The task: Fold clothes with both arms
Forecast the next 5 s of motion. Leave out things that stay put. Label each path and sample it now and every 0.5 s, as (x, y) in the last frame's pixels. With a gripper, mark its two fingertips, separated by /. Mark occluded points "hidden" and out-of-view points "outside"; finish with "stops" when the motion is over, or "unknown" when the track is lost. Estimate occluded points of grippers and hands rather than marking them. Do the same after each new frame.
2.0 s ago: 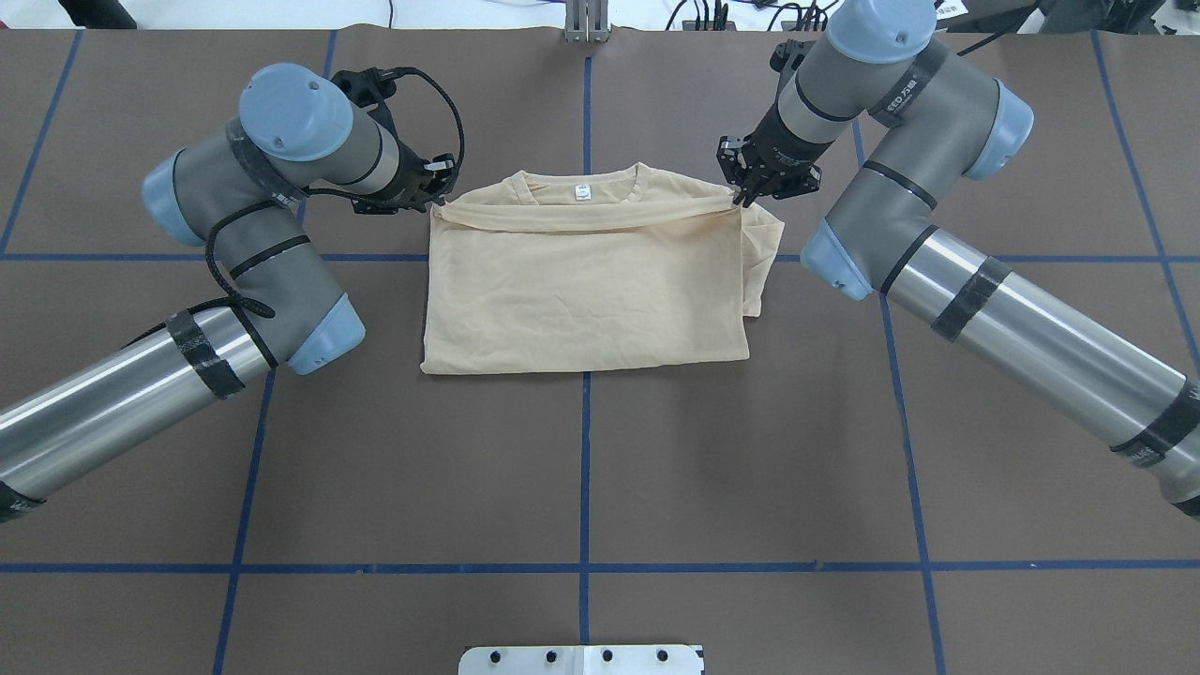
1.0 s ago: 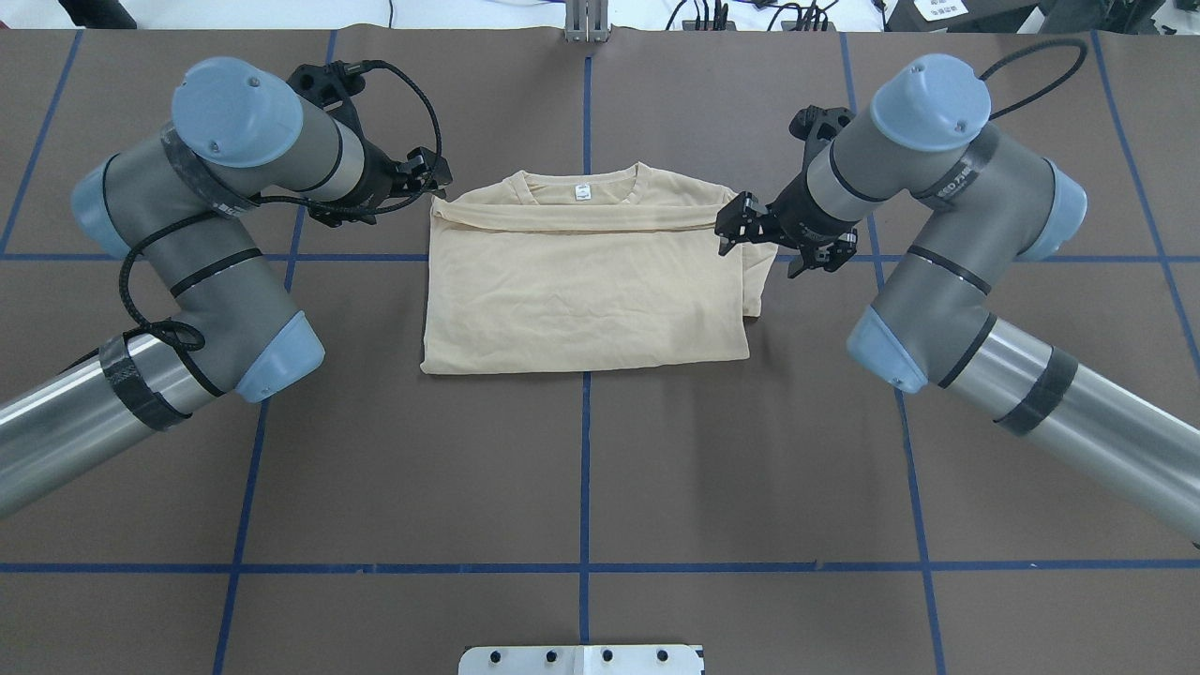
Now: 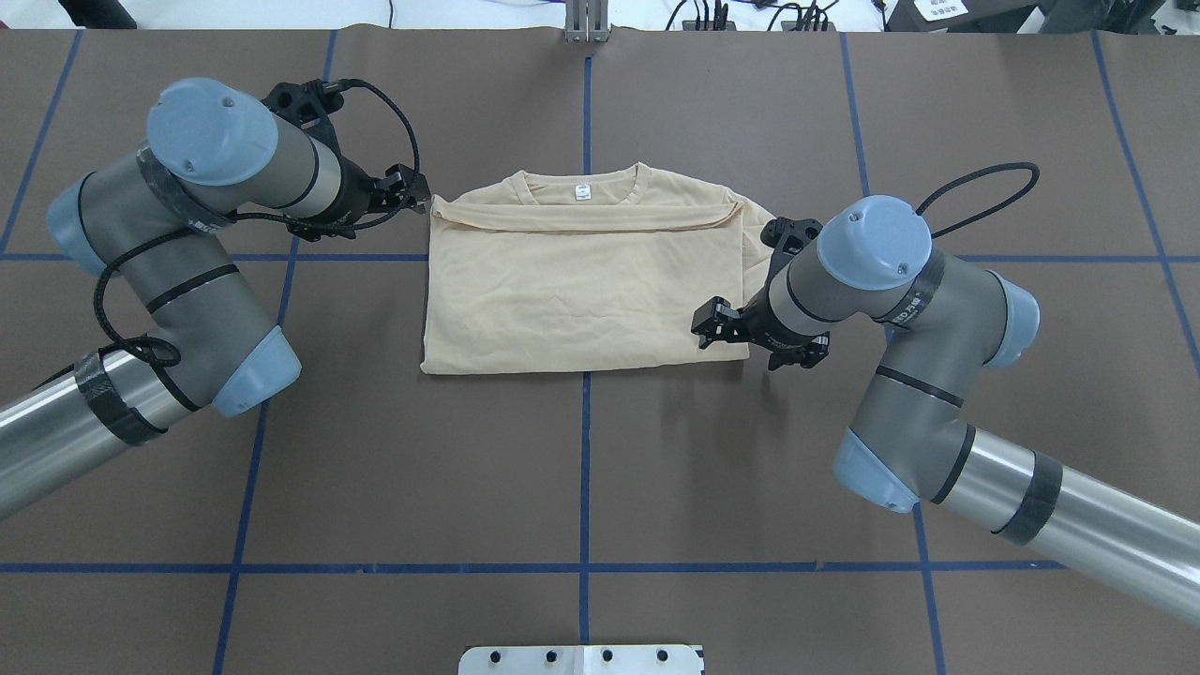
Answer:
beige T-shirt: (591, 276) (591, 276) (591, 276) (591, 276) (591, 276) (591, 276) (591, 276) (592, 277) (623, 298) (674, 332) (719, 376)
robot's right gripper: (703, 343)/(766, 362) (710, 347)/(769, 365) (724, 360)/(746, 367) (736, 365)/(736, 365) (732, 348)/(746, 352) (726, 339)/(754, 347) (719, 337)/(745, 344) (736, 344)/(738, 345) (759, 345)/(761, 346) (816, 380)/(818, 381) (863, 476)/(865, 476)

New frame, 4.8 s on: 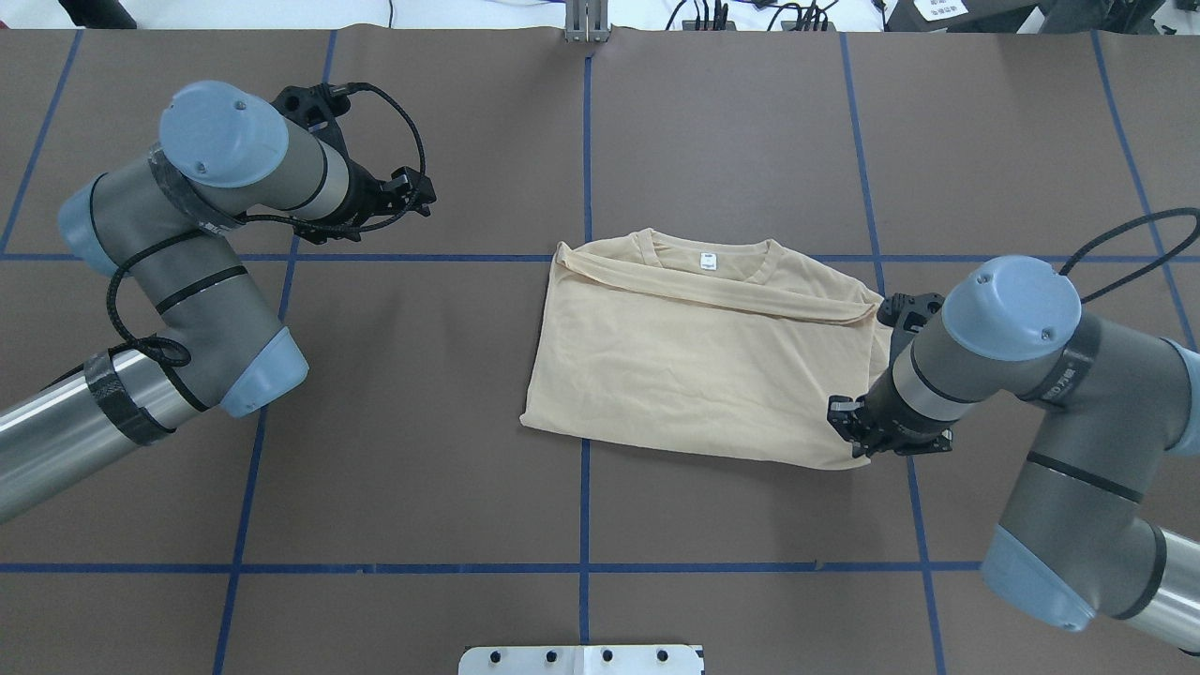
beige T-shirt: (707, 354) (744, 419) (767, 469) stops
robot's left gripper: (360, 234)/(424, 212) (360, 234)/(423, 211) (358, 235)/(422, 212) (374, 244)/(438, 220) (459, 374)/(521, 337) (511, 482)/(569, 436) (520, 476)/(575, 432) (535, 464)/(587, 421) (538, 458)/(589, 417) (540, 456)/(587, 419) (550, 451)/(587, 422)
robot's right gripper: (853, 444)/(855, 444) (863, 550)/(865, 551) (857, 630)/(859, 631) (827, 594)/(870, 613) (784, 456)/(859, 487) (787, 370)/(862, 391) (792, 355)/(868, 374) stops

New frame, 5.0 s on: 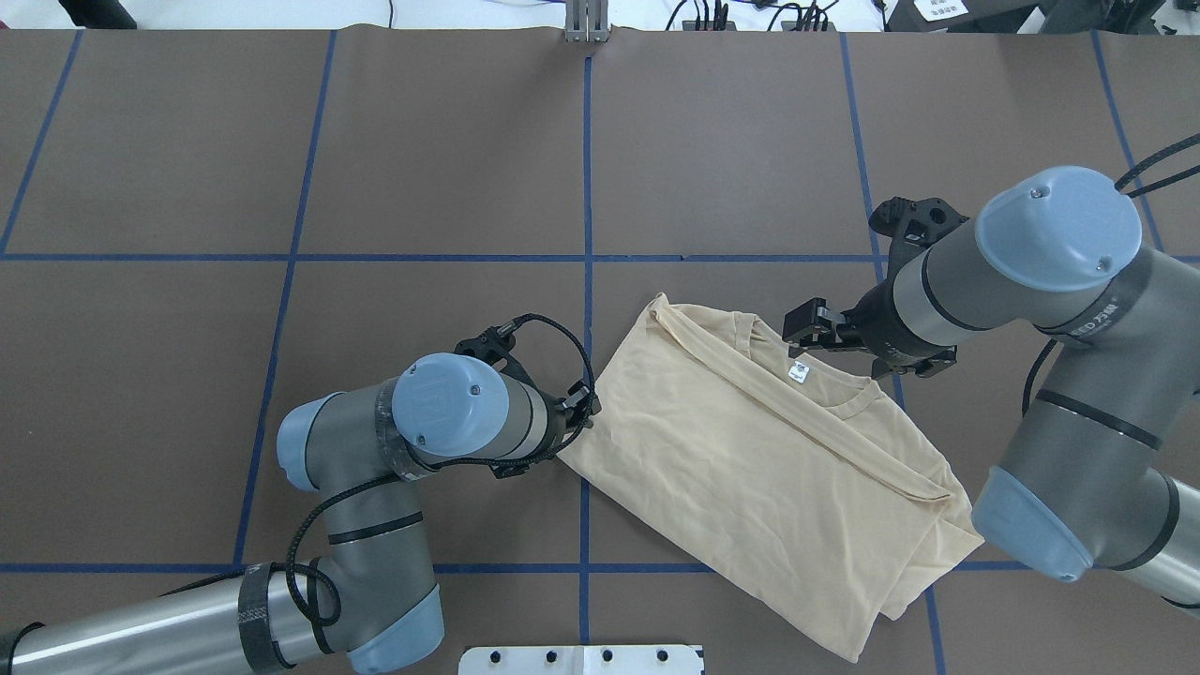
beige T-shirt: (767, 469) (767, 469) (768, 467) (743, 449) (698, 412) (659, 371) (622, 330) (621, 324) (619, 318) stops
robot's left gripper: (550, 451)/(587, 422) (559, 447)/(585, 427) (580, 433)/(582, 432) (558, 367)/(560, 365) (532, 301)/(534, 300) (516, 227)/(518, 225) (523, 179)/(525, 177) (551, 149)/(553, 147) (529, 146)/(559, 121) (478, 157)/(532, 119) (405, 197)/(463, 165)
robot's right gripper: (794, 351)/(869, 370) (796, 349)/(871, 369) (797, 347)/(873, 367) (806, 335)/(882, 350) (818, 319)/(894, 332) (823, 314)/(899, 327) (825, 314)/(900, 327) (826, 314)/(901, 327) (824, 313)/(899, 326) (761, 307)/(836, 316) (681, 333)/(753, 329)

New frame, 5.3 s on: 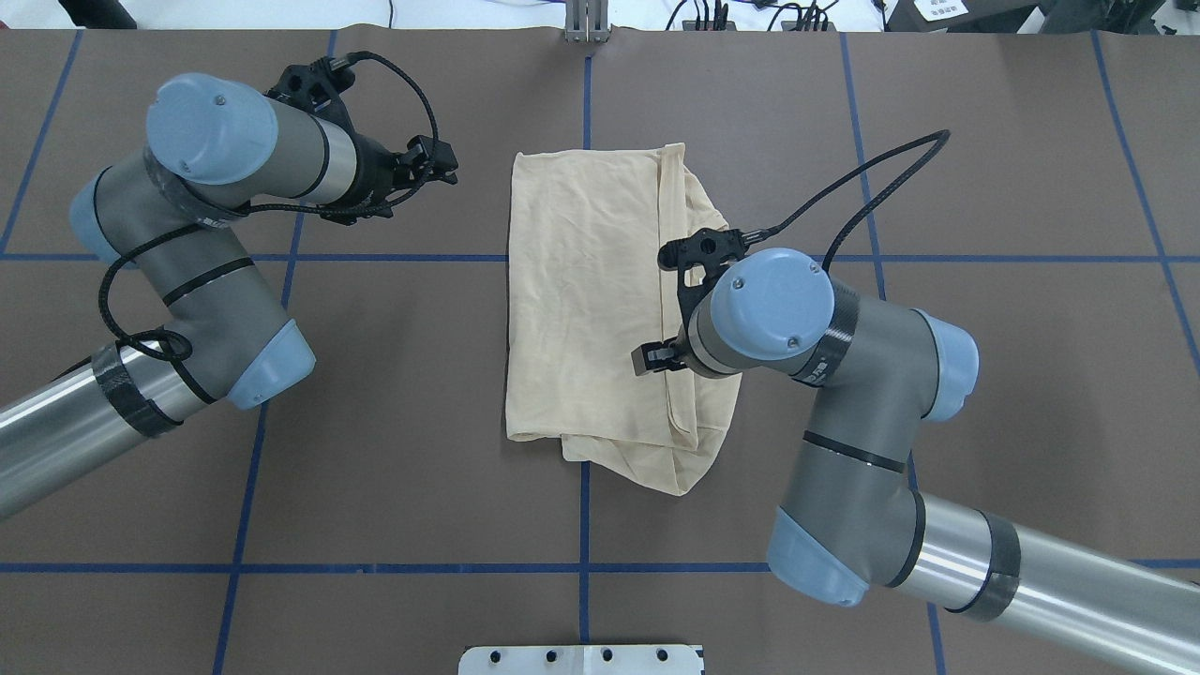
robot's right gripper: (658, 363)/(727, 349) (647, 412)/(713, 389) (655, 419)/(714, 396) (661, 428)/(720, 404) (669, 430)/(727, 407) (687, 420)/(745, 398) (727, 419)/(788, 398) (674, 396)/(733, 375) (658, 392)/(703, 375) (658, 403)/(691, 390) (672, 403)/(686, 398)

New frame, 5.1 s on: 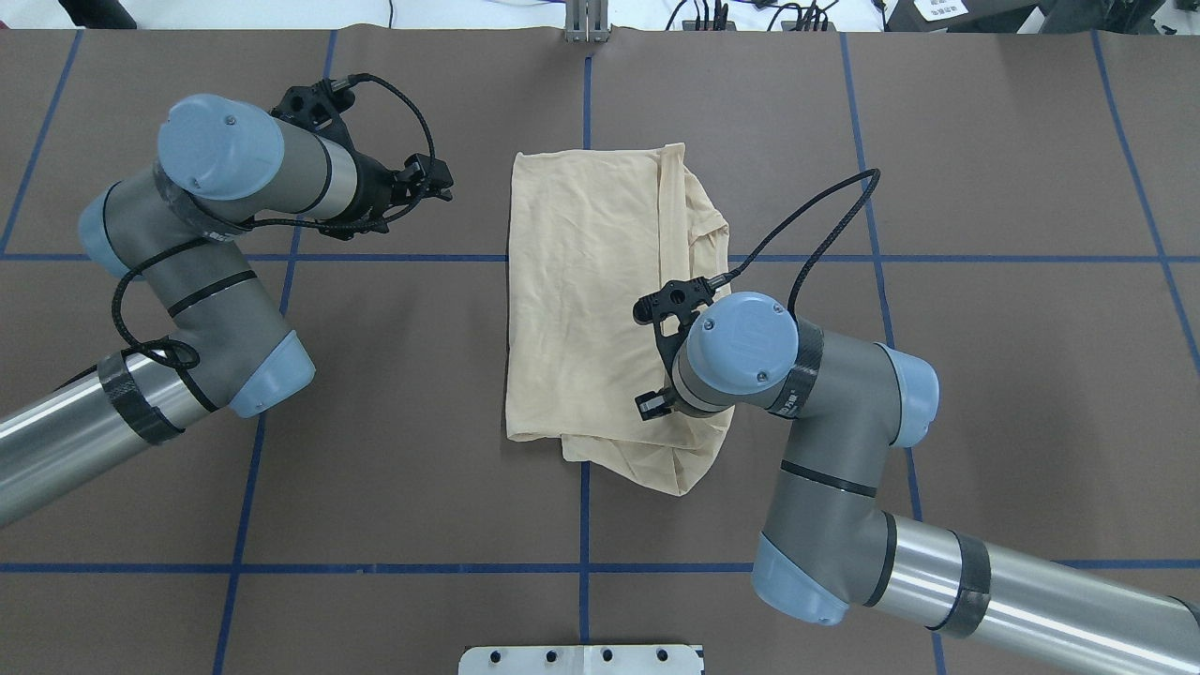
robot's left gripper: (388, 225)/(446, 195) (390, 226)/(448, 197) (391, 229)/(449, 200) (391, 229)/(449, 200) (394, 228)/(451, 199) (394, 228)/(452, 199) (394, 229)/(452, 199) (397, 228)/(454, 198) (401, 226)/(458, 196) (407, 222)/(465, 192) (410, 212)/(468, 181)
robot's right gripper: (674, 403)/(686, 398) (696, 400)/(696, 400) (727, 409)/(729, 409) (721, 412)/(756, 400) (687, 364)/(753, 343) (693, 330)/(756, 310) (707, 333)/(769, 313) (720, 331)/(781, 311) (750, 318)/(811, 297) (728, 287)/(791, 267) (694, 259)/(757, 239)

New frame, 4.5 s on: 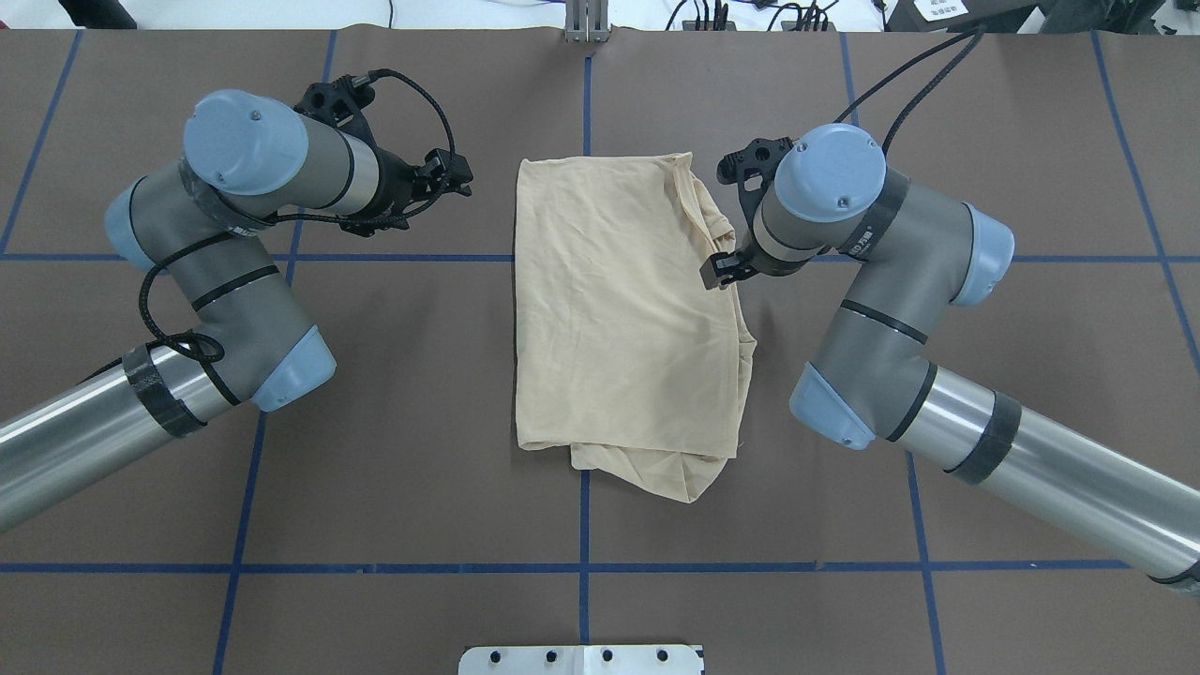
robot's left gripper: (408, 221)/(465, 191) (410, 210)/(468, 179) (409, 202)/(467, 171) (410, 200)/(469, 169) (415, 197)/(473, 166) (415, 197)/(474, 166) (435, 211)/(495, 180) (490, 326)/(549, 287) (518, 448)/(573, 406) (515, 473)/(568, 434) (512, 474)/(564, 436)
robot's right gripper: (724, 284)/(787, 264) (693, 257)/(755, 237) (677, 228)/(737, 209) (677, 219)/(736, 200) (702, 210)/(760, 190) (733, 186)/(792, 164) (729, 189)/(792, 170) (770, 231)/(842, 222) (806, 285)/(881, 285) (804, 295)/(880, 296) (803, 298)/(878, 299)

